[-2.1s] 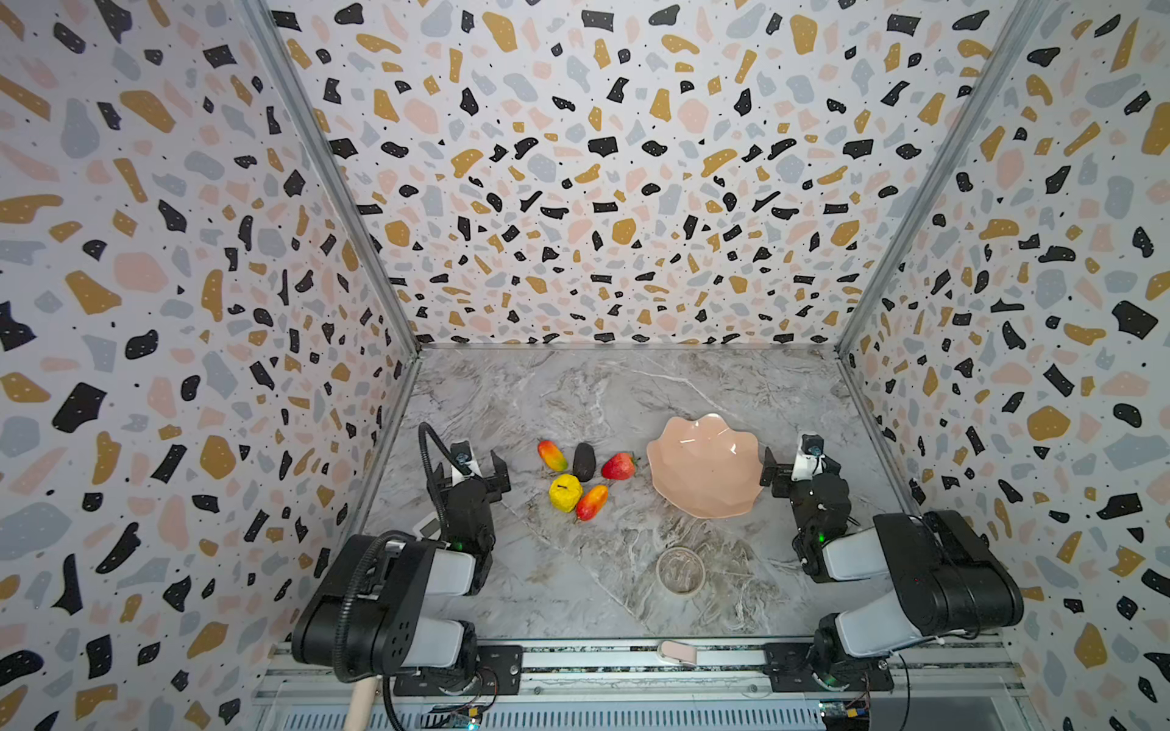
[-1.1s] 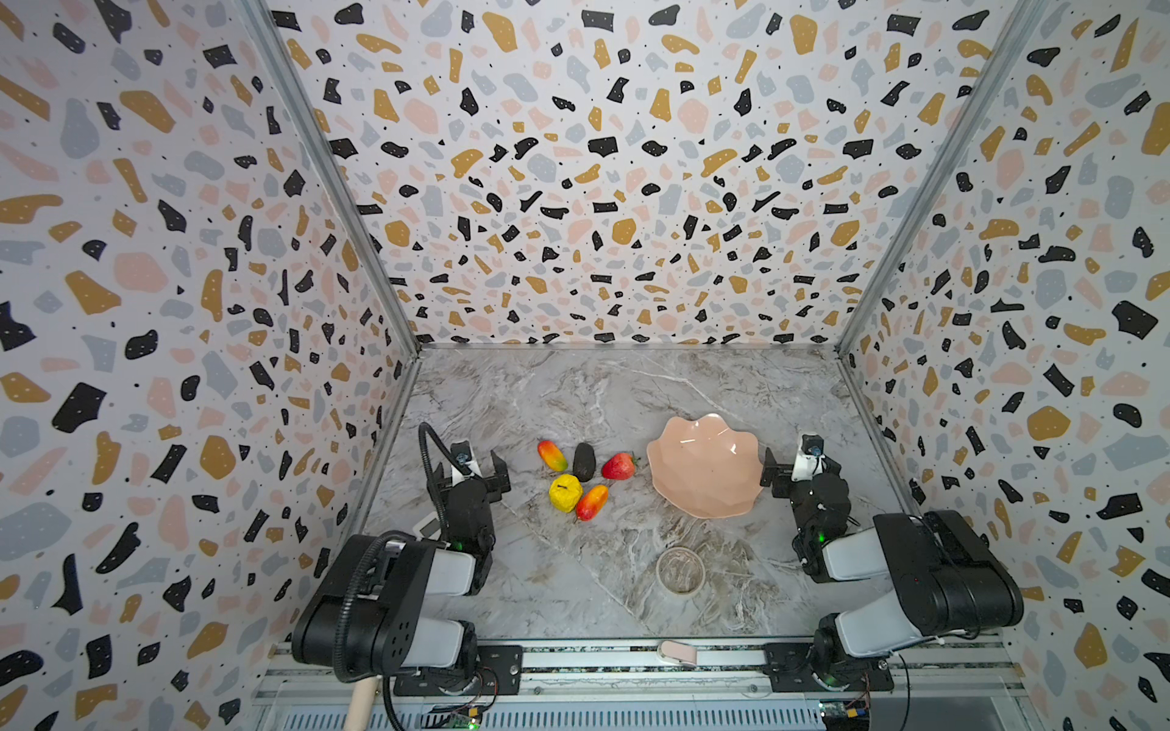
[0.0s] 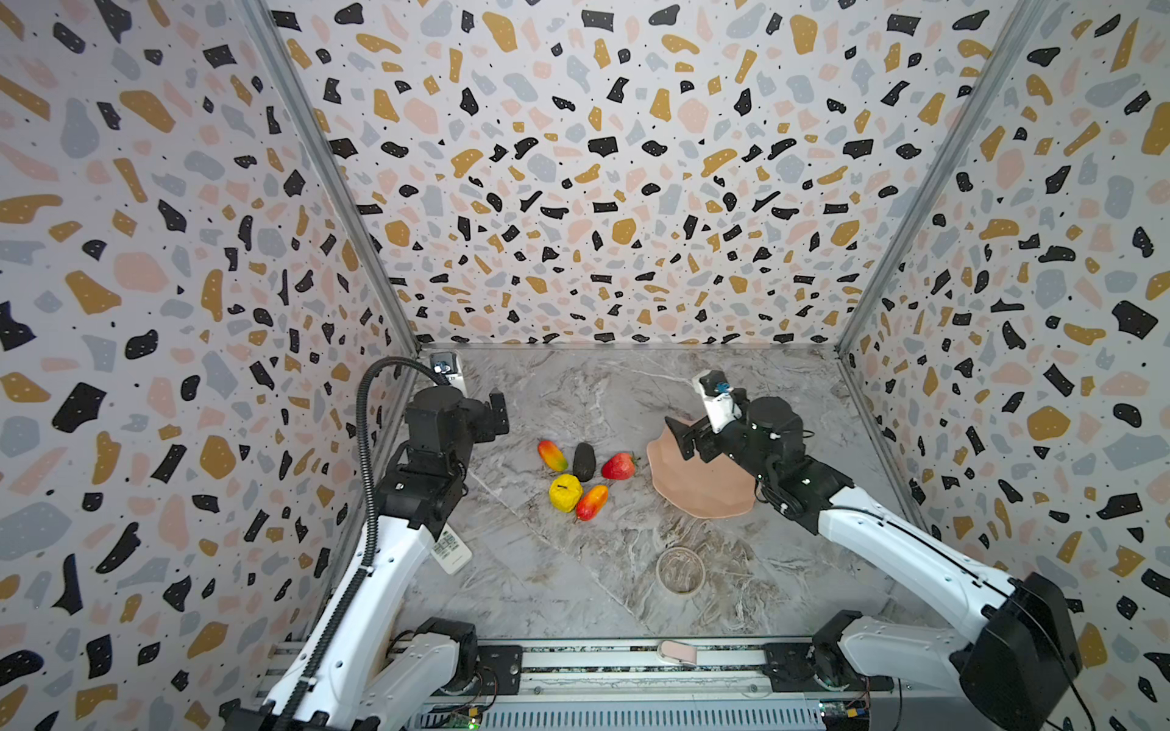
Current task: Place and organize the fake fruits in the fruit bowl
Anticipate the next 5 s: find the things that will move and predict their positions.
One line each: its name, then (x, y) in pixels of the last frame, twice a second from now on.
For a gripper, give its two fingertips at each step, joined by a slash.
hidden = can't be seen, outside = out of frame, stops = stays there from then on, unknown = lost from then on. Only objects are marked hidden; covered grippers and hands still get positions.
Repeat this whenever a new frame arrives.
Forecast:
yellow apple: (565, 492) (565, 492) (565, 492) (564, 492) (567, 481) (619, 452) (703, 452) (706, 468) hidden (704, 471) (704, 471)
left gripper: (450, 391)/(497, 391) (486, 431)/(512, 429) (494, 441)/(517, 439) stops
right gripper: (665, 418)/(713, 402) (587, 484)/(601, 455) (556, 509)/(573, 475) (552, 506)/(570, 478) (559, 490)/(575, 468) (611, 462)/(629, 440) (693, 460)/(714, 441) (694, 473)/(717, 458) (669, 473)/(700, 451) (617, 490)/(638, 460) (588, 517)/(598, 486)

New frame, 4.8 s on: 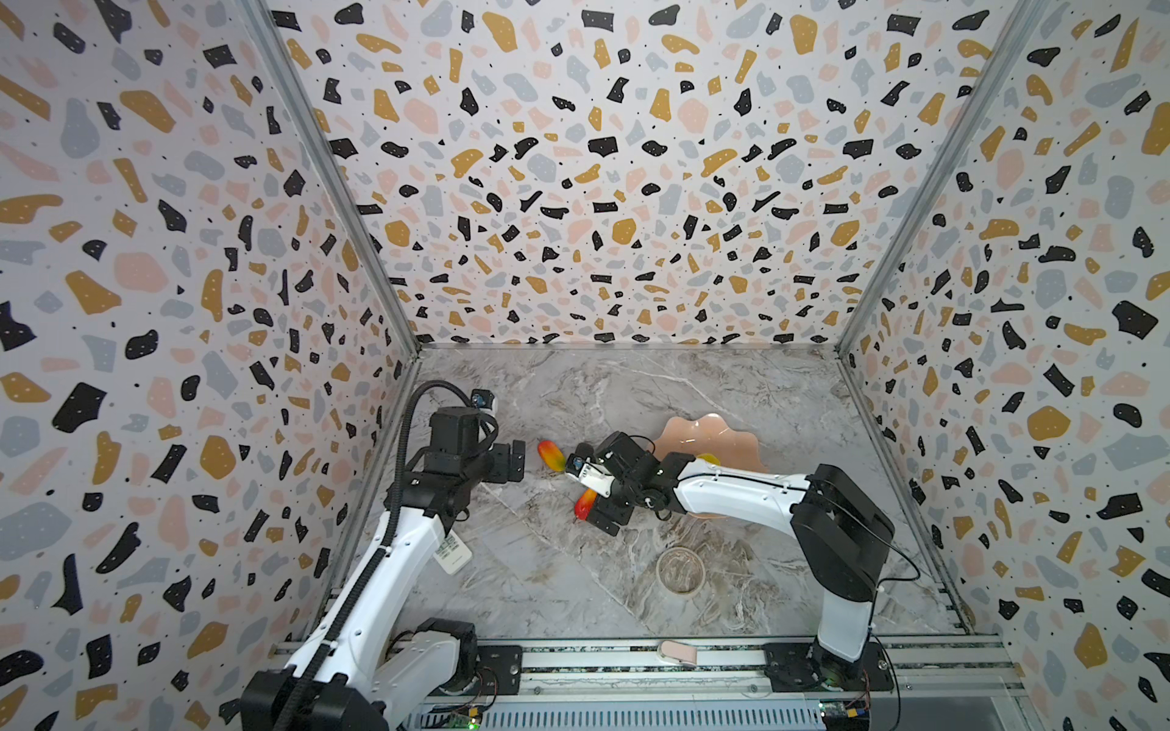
red-orange mango: (590, 501) (587, 503) (584, 506) (585, 506) (584, 505) (590, 499) (690, 452) (743, 444) (740, 451) (737, 453) (733, 460)
right gripper: (589, 517)/(600, 484) (586, 516)/(596, 488) (584, 515)/(593, 491) (582, 524)/(591, 495) (580, 518)/(589, 495) (587, 509)/(596, 489) (682, 460)/(698, 444) (732, 452)/(752, 437) (730, 457)/(750, 443) (727, 459)/(749, 446) (690, 454)/(718, 435)

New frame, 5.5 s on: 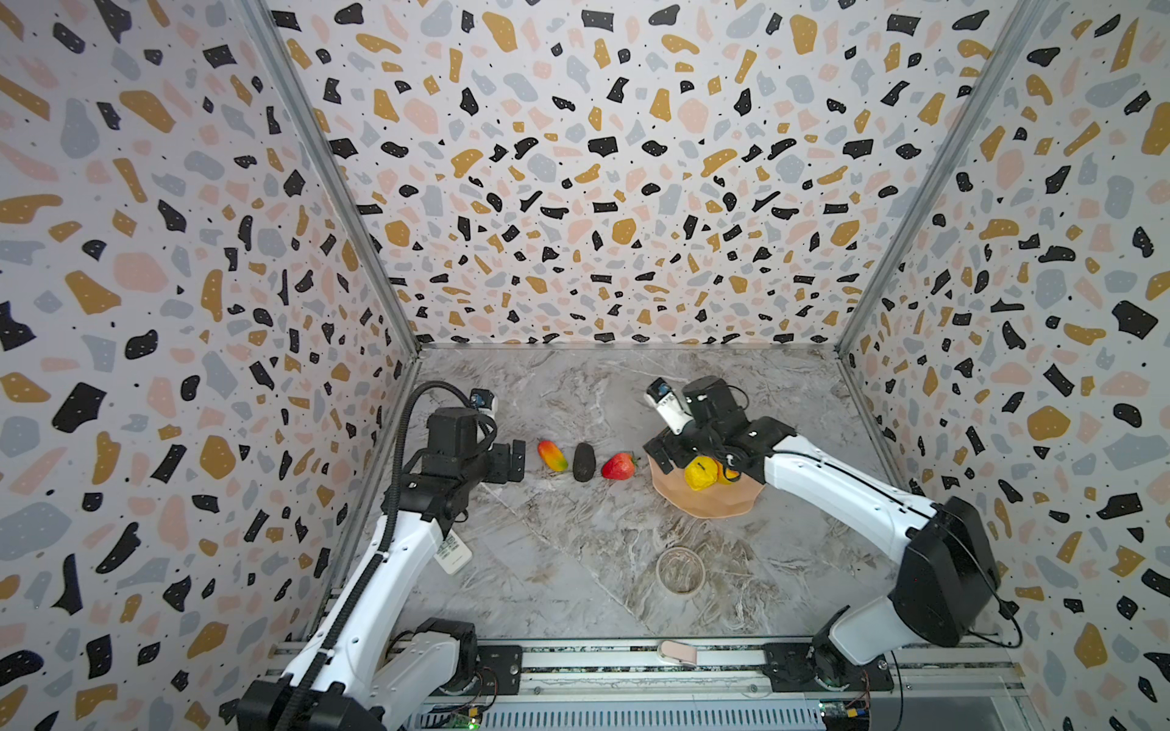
red strawberry: (620, 466) (620, 466) (620, 466) (625, 447) (669, 450) (718, 479) (721, 494) (725, 499) (710, 489) stops
right gripper: (645, 448)/(678, 422) (611, 479)/(622, 448) (611, 477)/(622, 453) (621, 456)/(632, 434) (664, 458)/(679, 437) (708, 479)/(729, 467) (708, 488)/(732, 483) (707, 492)/(738, 486) (697, 476)/(730, 461) (604, 472)/(625, 443) (578, 469)/(603, 451)

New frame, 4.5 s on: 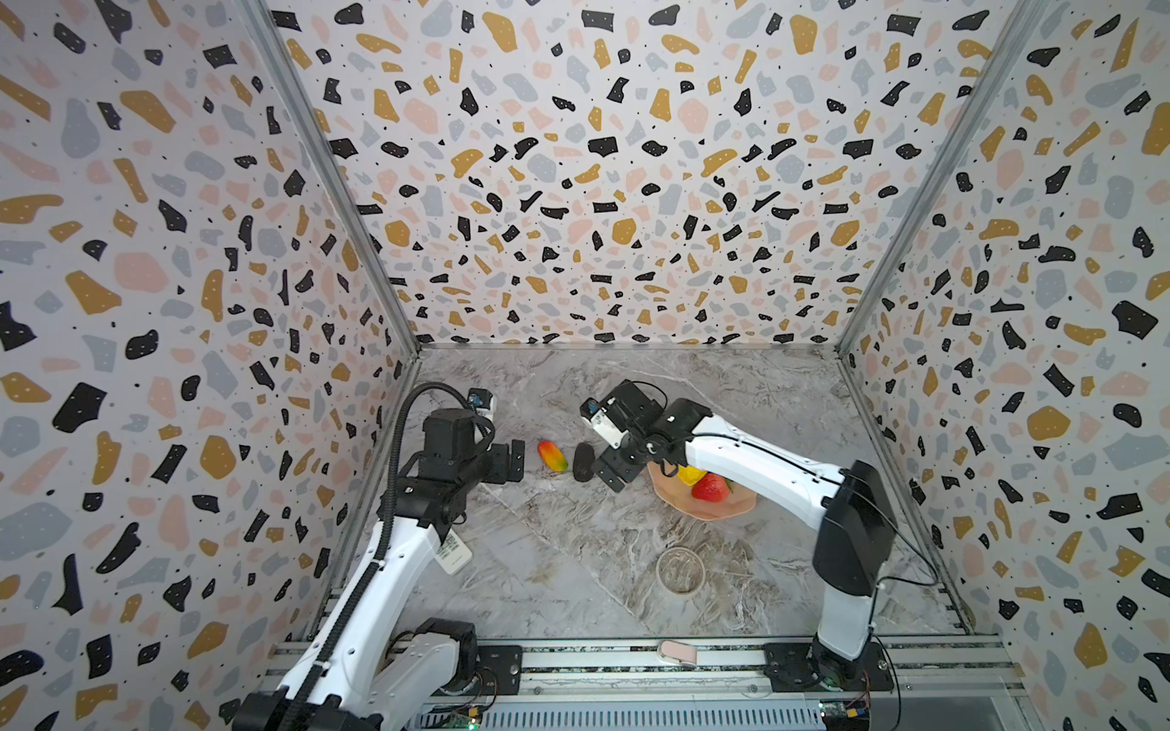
dark avocado: (583, 461) (583, 461) (583, 461) (587, 457) (616, 429) (665, 466) (675, 486) (681, 485) stops
right gripper: (598, 471)/(618, 442) (577, 469)/(602, 451) (569, 467)/(595, 455) (575, 463)/(598, 452) (605, 434)/(627, 422) (654, 471)/(676, 459) (664, 492)/(686, 479) (670, 490)/(692, 477) stops

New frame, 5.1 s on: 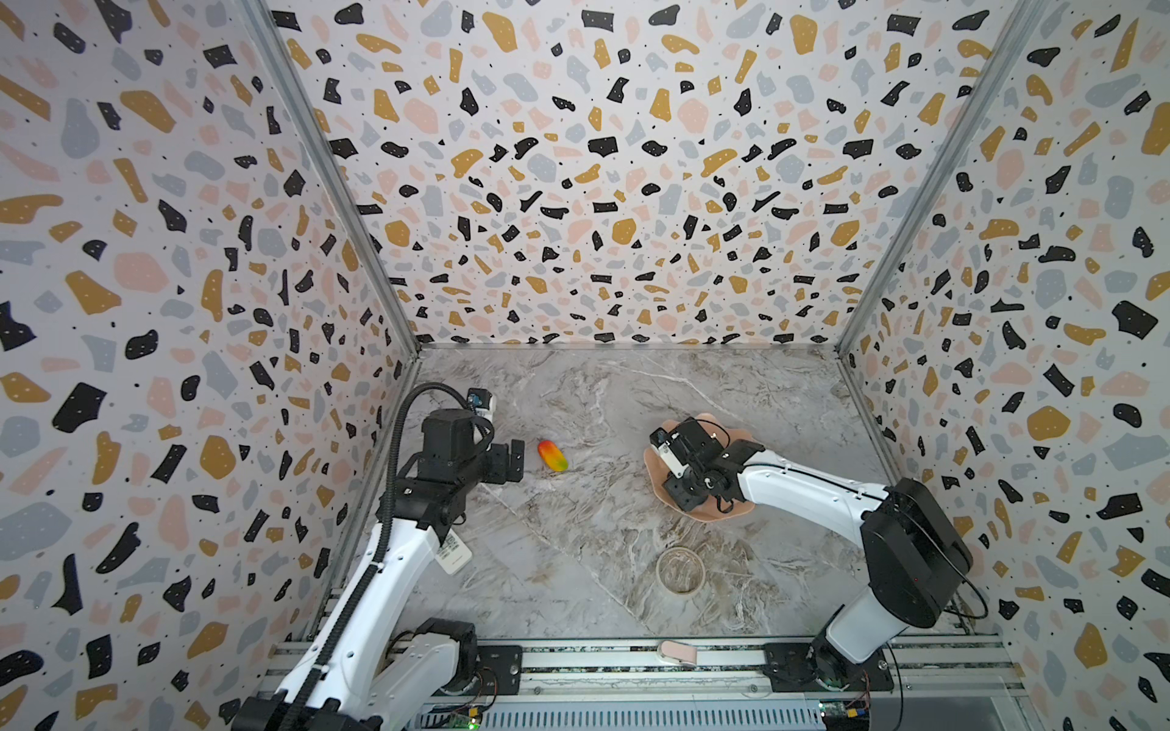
red-yellow mango: (552, 455) (552, 455) (552, 455) (552, 455) (569, 448) (667, 435) (666, 459) (668, 473) stops
left gripper: (497, 442)/(519, 440) (497, 442)/(519, 440) (497, 442)/(519, 440) (497, 442)/(519, 440) (497, 442)/(519, 440) (497, 442)/(519, 440) (497, 442)/(519, 440) (497, 442)/(519, 440) (467, 440)/(506, 433) (429, 440)/(488, 428) (436, 457)/(490, 446)
right gripper: (669, 492)/(698, 475) (662, 482)/(693, 464) (574, 455)/(603, 433) (539, 462)/(565, 448) (561, 457)/(582, 440) (658, 444)/(680, 428) (657, 467)/(679, 452) (651, 474)/(681, 458) (715, 459)/(760, 454) (799, 439)/(858, 448) (779, 440)/(835, 448)

